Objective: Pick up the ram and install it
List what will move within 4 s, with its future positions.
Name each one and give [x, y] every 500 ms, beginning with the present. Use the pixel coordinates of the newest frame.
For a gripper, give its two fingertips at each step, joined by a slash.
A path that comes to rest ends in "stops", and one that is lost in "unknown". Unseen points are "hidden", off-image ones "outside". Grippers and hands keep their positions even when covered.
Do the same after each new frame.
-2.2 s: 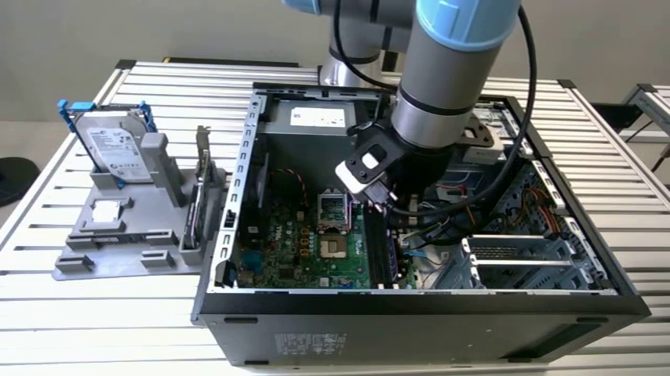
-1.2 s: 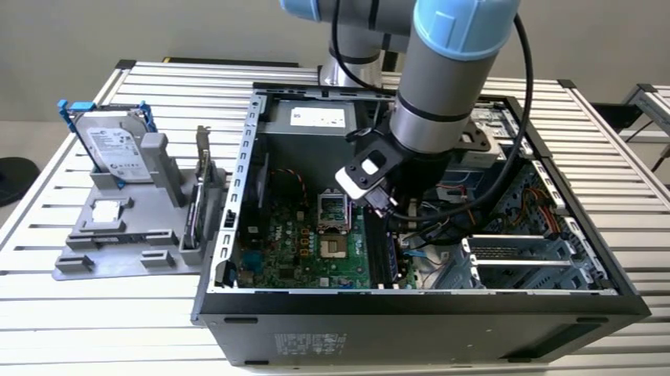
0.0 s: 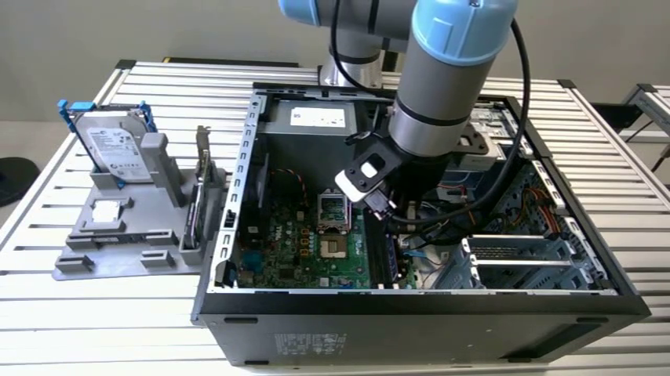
gripper: [390, 231]/[390, 231] [390, 232]/[390, 232] [390, 232]/[390, 232] [390, 233]/[390, 233] [390, 231]/[390, 231] [392, 225]/[392, 225] [395, 218]/[395, 218] [398, 211]/[398, 211] [400, 205]/[400, 205]

